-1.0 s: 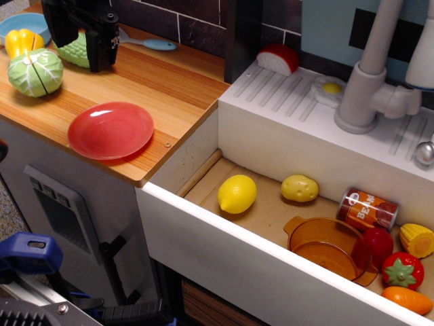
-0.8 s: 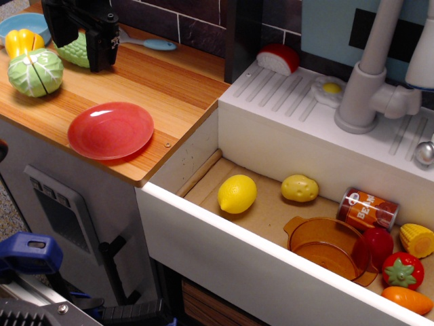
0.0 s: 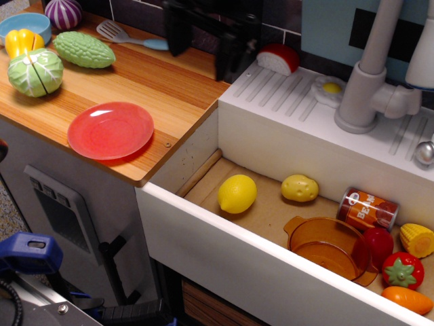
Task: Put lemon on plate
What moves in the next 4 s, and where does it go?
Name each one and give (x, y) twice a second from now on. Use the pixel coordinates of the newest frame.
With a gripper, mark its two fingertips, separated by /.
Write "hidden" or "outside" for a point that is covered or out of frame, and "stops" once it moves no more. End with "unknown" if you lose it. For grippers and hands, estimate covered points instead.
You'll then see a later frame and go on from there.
yellow lemon: (237, 194) (237, 194) (237, 194) (237, 194) (237, 194) (244, 196) (239, 194) (207, 121) (118, 61)
black robot gripper: (174, 56)/(219, 79) (210, 106)/(253, 131) (226, 151)/(268, 176) (221, 169)/(261, 193) (216, 187)/(254, 210) (224, 191)/(260, 212) (220, 190)/(256, 210) (187, 117)/(225, 139) (99, 58)/(138, 81)

